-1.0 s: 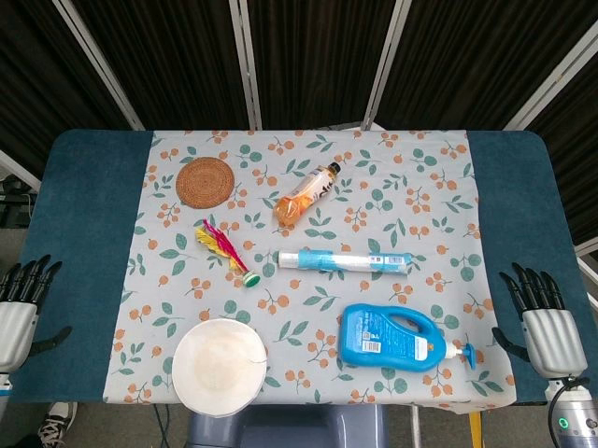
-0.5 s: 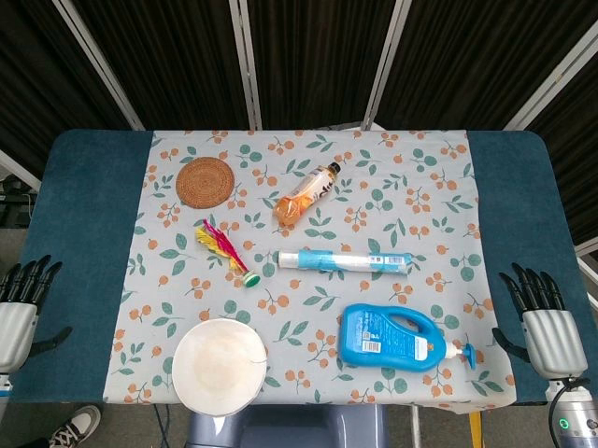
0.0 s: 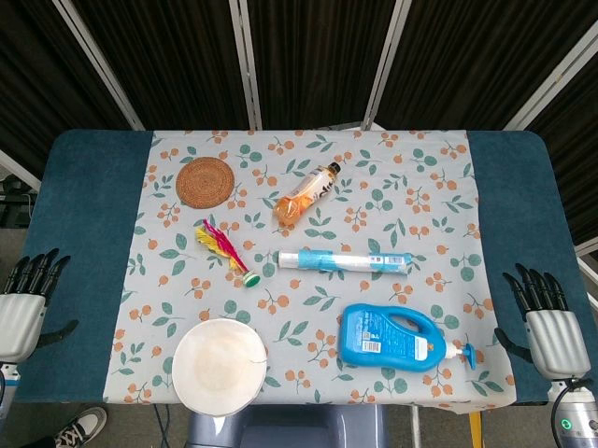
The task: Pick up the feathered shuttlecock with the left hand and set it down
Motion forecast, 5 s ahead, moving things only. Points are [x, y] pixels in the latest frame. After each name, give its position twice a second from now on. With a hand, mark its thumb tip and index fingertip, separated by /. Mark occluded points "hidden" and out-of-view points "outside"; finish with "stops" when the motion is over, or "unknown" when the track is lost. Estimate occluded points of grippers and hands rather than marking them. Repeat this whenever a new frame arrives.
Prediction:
feathered shuttlecock: [227, 252] [227, 252] [227, 252] [227, 252] [227, 252] [227, 252] [227, 253] [226, 251] [233, 244] [243, 234] [235, 230]
left robot hand: [77, 322]/[69, 257] [119, 270]/[122, 236] [169, 236]/[175, 221] [192, 236]/[195, 224] [200, 237]/[204, 224] [206, 236]/[211, 225] [208, 234]/[212, 227] [208, 231]/[211, 225] [223, 220]/[226, 215] [239, 210]/[239, 210] [238, 212]/[238, 216]

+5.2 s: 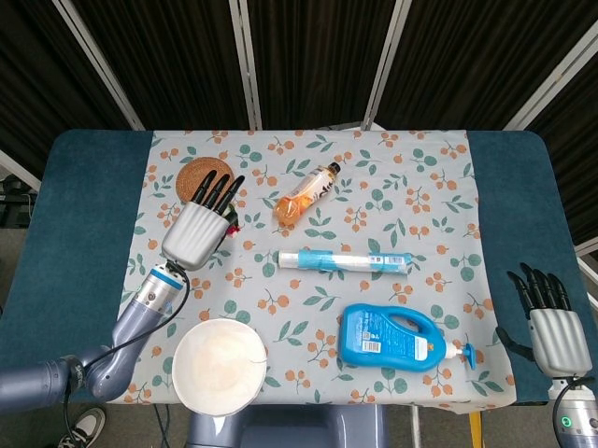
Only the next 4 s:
feathered shuttlecock: [227, 230] [230, 250] [225, 240] [220, 251] [221, 257] stops
left robot hand: [234, 217]/[235, 221] [231, 223]/[231, 230] [228, 226]/[231, 235] [225, 230]/[225, 239] [223, 232]/[225, 242] [224, 232]/[225, 243] [225, 235]/[229, 249] [219, 248]/[234, 261] [210, 264]/[234, 267]

